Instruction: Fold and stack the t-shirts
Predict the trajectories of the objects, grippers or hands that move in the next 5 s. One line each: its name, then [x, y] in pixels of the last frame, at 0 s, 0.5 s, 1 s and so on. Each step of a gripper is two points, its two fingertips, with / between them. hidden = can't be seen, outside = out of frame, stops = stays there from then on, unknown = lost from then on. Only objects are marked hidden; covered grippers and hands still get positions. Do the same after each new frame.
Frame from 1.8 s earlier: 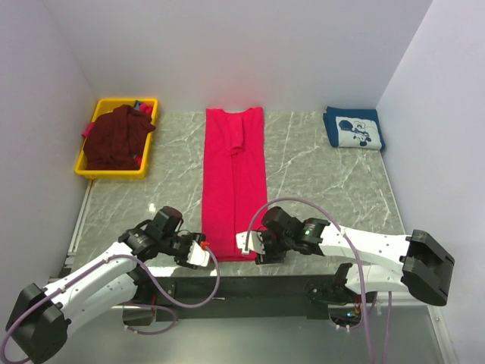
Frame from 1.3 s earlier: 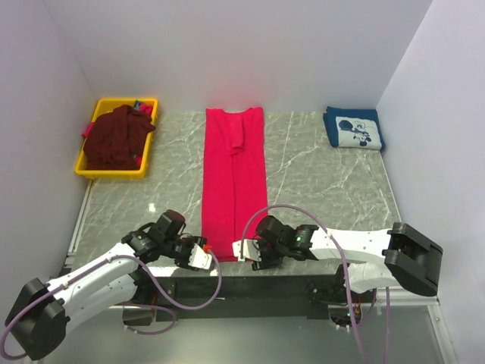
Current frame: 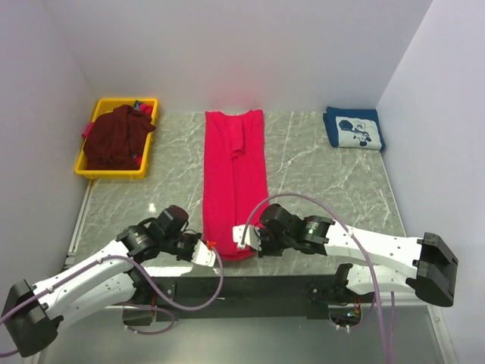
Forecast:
red t-shirt: [235, 187] [236, 191] [236, 180] [236, 175] [236, 171] [236, 170] [236, 170] [236, 170] [236, 171] [237, 173] [240, 192]
robot's left gripper: [208, 252]/[208, 252] [209, 244]/[209, 244] [205, 194]/[205, 194] [206, 168]/[206, 168] [207, 170]/[207, 170] [203, 157]/[205, 171] [199, 189]/[200, 202] [204, 208]/[203, 223] [206, 210]/[205, 215] [203, 200]/[203, 200] [202, 205]/[202, 205]
robot's right gripper: [258, 249]/[258, 249] [262, 234]/[262, 234] [259, 198]/[259, 198] [256, 180]/[256, 180] [257, 174]/[257, 174] [259, 177]/[261, 162] [264, 191]/[266, 179] [262, 210]/[262, 200] [261, 214]/[261, 207] [264, 203]/[264, 203] [272, 203]/[272, 203]

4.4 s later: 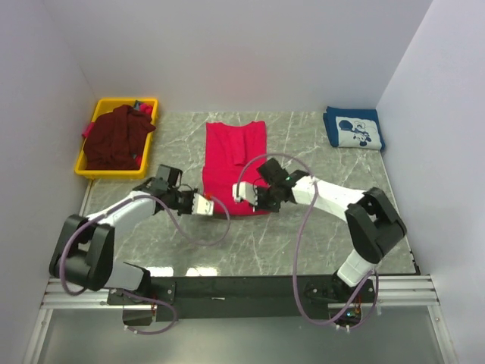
red t-shirt: [236, 171] [239, 189] [241, 202] [240, 203] [238, 208] [240, 217] [242, 227] stops
robot's left gripper: [204, 207]/[204, 207] [201, 198]/[201, 198] [200, 228]/[200, 228] [210, 181]/[210, 181] [206, 205]/[206, 205] [206, 223]/[206, 223] [210, 205]/[210, 218] [234, 203]/[234, 216] [238, 208]/[238, 215] [239, 213]/[239, 213] [239, 197]/[239, 197]
robot's right gripper: [263, 208]/[263, 208] [270, 194]/[270, 194] [278, 222]/[278, 222] [268, 185]/[268, 185] [266, 208]/[266, 208] [266, 217]/[266, 217] [264, 206]/[265, 199] [241, 190]/[241, 190] [236, 198]/[236, 198] [236, 208]/[236, 208] [236, 212]/[236, 212]

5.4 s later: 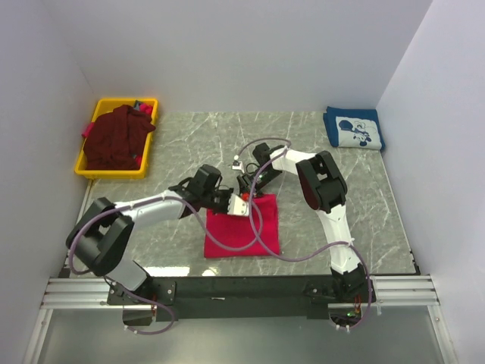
red t-shirt: [242, 226] [242, 226] [242, 226] [242, 223] [241, 224] [241, 223] [241, 222] [241, 222] [241, 222] [241, 220] [240, 213]
robot's left gripper: [238, 205]/[238, 205] [238, 217]/[238, 217] [243, 203]/[243, 203] [241, 191]/[241, 191] [238, 200]/[238, 200] [240, 191]/[239, 198] [214, 163]/[219, 175] [209, 183]/[216, 189] [209, 190]/[215, 193] [208, 192]/[213, 194] [207, 186]/[207, 186]
robot's right gripper: [238, 211]/[238, 211] [243, 208]/[243, 208] [239, 213]/[239, 213] [239, 215]/[240, 215] [241, 207]/[242, 207] [241, 181]/[248, 177] [270, 179]/[277, 178] [265, 191]/[272, 190] [267, 193]/[273, 192] [268, 195]/[274, 195] [273, 192]/[273, 192]

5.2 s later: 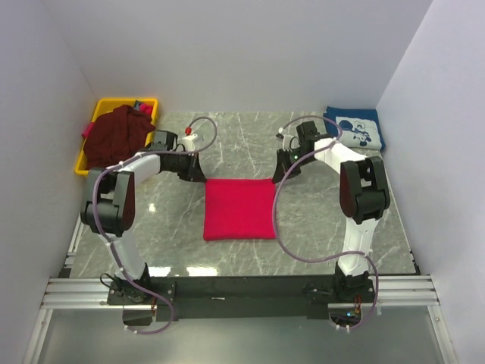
red t-shirt: [240, 209] [242, 202] [242, 202] [242, 202] [242, 202] [242, 202] [242, 202] [243, 201] [243, 199] stops
robot's left gripper: [206, 180]/[206, 180] [199, 179]/[205, 179] [207, 191]/[212, 190] [208, 193]/[213, 192] [210, 195]/[210, 195] [204, 196]/[206, 196] [218, 203]/[219, 203] [232, 224]/[232, 224] [225, 211]/[225, 211] [231, 226]/[231, 226] [225, 202]/[225, 202]
robot's right gripper: [273, 182]/[273, 182] [272, 177]/[278, 177] [267, 190]/[271, 191] [268, 194]/[273, 195] [270, 194]/[270, 194] [272, 193]/[273, 193] [255, 199]/[255, 199] [245, 228]/[245, 228] [249, 214]/[249, 214] [249, 223]/[249, 223] [253, 196]/[253, 196]

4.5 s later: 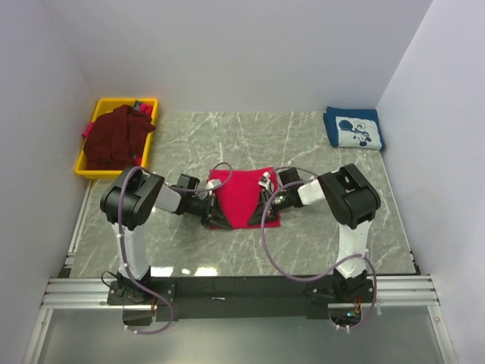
red t-shirt: [243, 199] [243, 196] [243, 196] [243, 194] [243, 193] [243, 193] [243, 192] [242, 191] [242, 191] [242, 191] [249, 184]
robot's left gripper: [231, 227]/[231, 227] [225, 207]/[225, 207] [226, 176]/[226, 176] [215, 167]/[218, 165] [229, 167]/[238, 182] [262, 215]/[262, 226] [269, 221]/[269, 221] [271, 201]/[271, 201] [270, 206]/[270, 206] [272, 206]/[272, 206] [269, 199]/[270, 208]
robot's right gripper: [248, 224]/[248, 224] [253, 202]/[253, 202] [247, 176]/[247, 176] [260, 164]/[261, 166] [291, 149]/[300, 153] [295, 181]/[304, 189] [293, 180]/[300, 190] [284, 184]/[289, 195] [267, 183]/[271, 195] [264, 179]/[266, 186] [263, 176]/[263, 176]

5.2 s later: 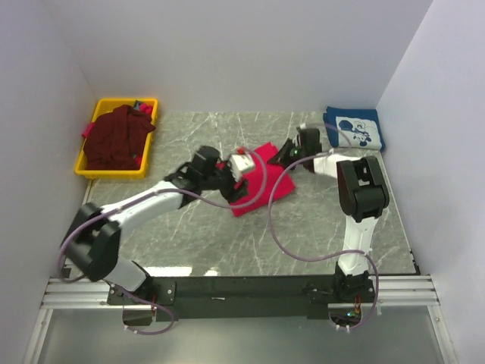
red t-shirt: [255, 179] [291, 141] [309, 136] [325, 129] [333, 119] [341, 112] [346, 111] [349, 117] [349, 122] [353, 125] [353, 125]
robot's left gripper: [243, 180]/[250, 195] [215, 196]/[230, 213] [213, 200]/[228, 215] [213, 201]/[229, 216] [214, 201]/[229, 216] [214, 202]/[229, 217] [215, 203]/[229, 218] [216, 206]/[230, 220] [216, 208]/[230, 222] [208, 198]/[223, 209] [179, 159]/[197, 162]
robot's right gripper: [269, 162]/[269, 162] [297, 123]/[297, 123] [321, 119]/[321, 119] [334, 107]/[334, 107] [337, 98]/[337, 98] [345, 89]/[345, 89] [352, 88]/[352, 88] [361, 94]/[361, 94] [363, 90]/[383, 83] [353, 95]/[374, 91] [331, 123]/[353, 124]

